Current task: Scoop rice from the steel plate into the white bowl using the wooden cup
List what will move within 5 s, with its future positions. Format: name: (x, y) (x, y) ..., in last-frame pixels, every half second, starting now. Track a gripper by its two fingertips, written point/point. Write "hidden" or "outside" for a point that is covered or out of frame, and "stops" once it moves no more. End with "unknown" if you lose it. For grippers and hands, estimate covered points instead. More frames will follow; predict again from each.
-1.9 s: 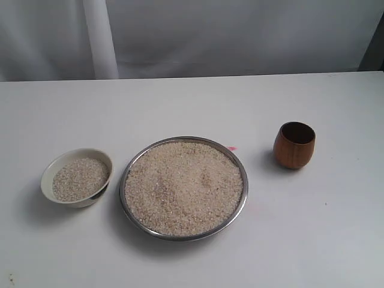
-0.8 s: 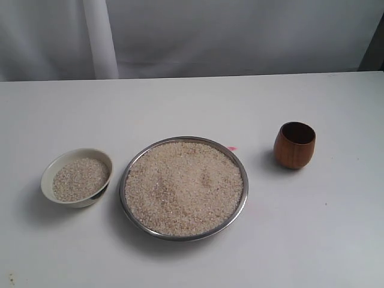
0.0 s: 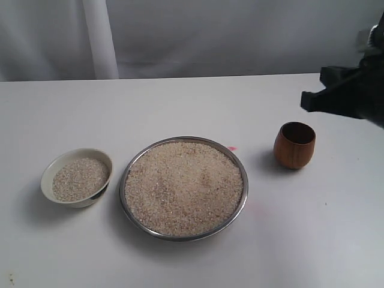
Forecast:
robot's right gripper: (322, 76)/(322, 76) (303, 138)/(303, 138) (304, 159)/(304, 159) (289, 168)/(319, 159) (280, 168)/(327, 155) (281, 143)/(329, 133) (276, 142)/(322, 134) (269, 140)/(312, 131) (266, 144)/(306, 133) (265, 139)/(305, 129) (263, 142)/(302, 131)

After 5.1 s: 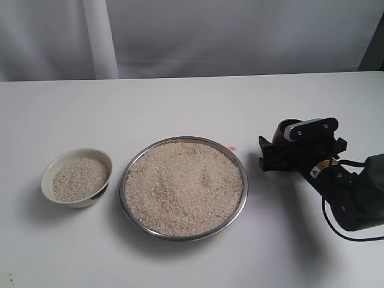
brown wooden cup: (291, 142) (290, 142) (293, 128) (286, 103) (278, 78) (259, 111) (235, 134) (232, 145) (227, 143) (225, 151) (221, 160)
robot's right gripper: (263, 141)/(302, 130) (266, 140)/(299, 131) (270, 129)/(303, 115) (299, 77)/(325, 41) (268, 109)/(271, 64) (254, 141)/(251, 101) (242, 156)/(227, 120) (242, 160)/(224, 127) (236, 158)/(218, 125) (237, 162)/(217, 130) (242, 159)/(219, 130)

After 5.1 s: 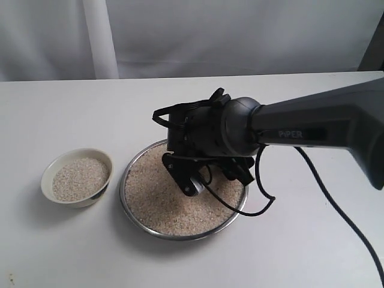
brown wooden cup: (220, 162) (206, 171) (202, 174) (197, 177) (193, 179) (187, 182) (179, 186) (169, 187) (167, 186) (166, 176) (165, 162)
steel plate of rice: (184, 188) (184, 188) (183, 190) (181, 192) (176, 193) (170, 195) (165, 198) stops
robot's right gripper: (242, 160)/(219, 131) (228, 169)/(202, 143) (223, 179)/(198, 151) (217, 186)/(195, 156) (209, 190)/(187, 159) (194, 197)/(176, 163) (185, 204)/(169, 168) (168, 208)/(156, 170) (163, 209)/(158, 170) (162, 204)/(163, 164) (157, 182)/(163, 141)

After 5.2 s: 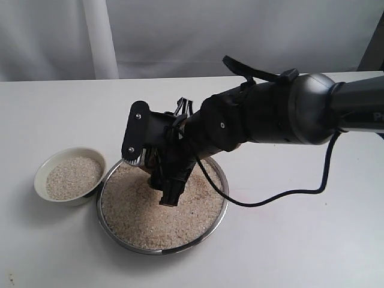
brown wooden cup: (164, 156) (145, 125) (96, 140) (92, 130) (88, 120) (85, 109) (79, 99) (71, 88) (84, 95) (120, 93) (192, 112)
robot's right gripper: (155, 182)/(162, 141) (135, 154)/(140, 113) (103, 155)/(89, 116) (101, 144)/(79, 109) (99, 135)/(72, 103) (91, 121)/(56, 93) (87, 105)/(46, 82) (87, 100)/(45, 78) (83, 96)/(41, 69) (113, 103)/(117, 56) (205, 126)/(204, 81)

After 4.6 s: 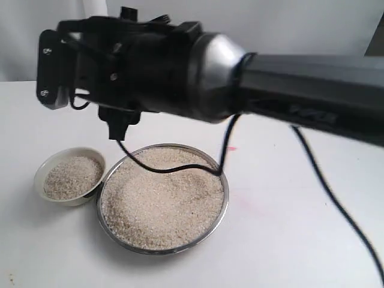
brown wooden cup: (128, 90) (208, 118) (203, 127) (198, 136) (192, 145) (186, 154) (181, 163) (178, 167) (176, 170) (172, 175) (165, 183)
robot's right gripper: (129, 98)/(135, 50) (210, 134)/(206, 92) (212, 141)/(192, 108) (206, 149)/(184, 119) (205, 160)/(181, 132) (197, 168)/(172, 140) (190, 179)/(166, 150) (188, 184)/(166, 153) (185, 188)/(165, 155) (178, 192)/(161, 158) (162, 203)/(150, 165)

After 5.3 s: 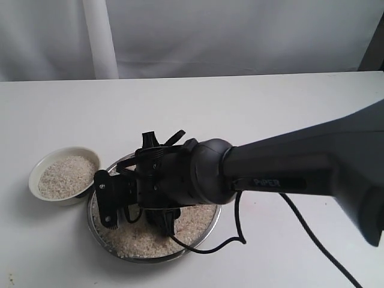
brown wooden cup: (162, 188) (154, 196) (147, 198) (139, 199) (136, 194) (129, 176) (103, 129) (90, 132) (78, 128) (67, 117) (61, 111)
steel plate of rice: (154, 206) (150, 208) (147, 209) (143, 211) stops
white bowl: (65, 176) (61, 175) (59, 175) (57, 174) (56, 174) (56, 174) (56, 174) hidden hidden hidden hidden
robot's right gripper: (159, 206)/(151, 167) (150, 212)/(149, 171) (137, 218)/(144, 177) (116, 218)/(130, 177) (113, 201)/(128, 160) (126, 191)/(134, 149) (90, 134)/(89, 88) (85, 147)/(70, 109) (83, 139)/(56, 108) (73, 126)/(38, 99) (67, 115)/(27, 92)

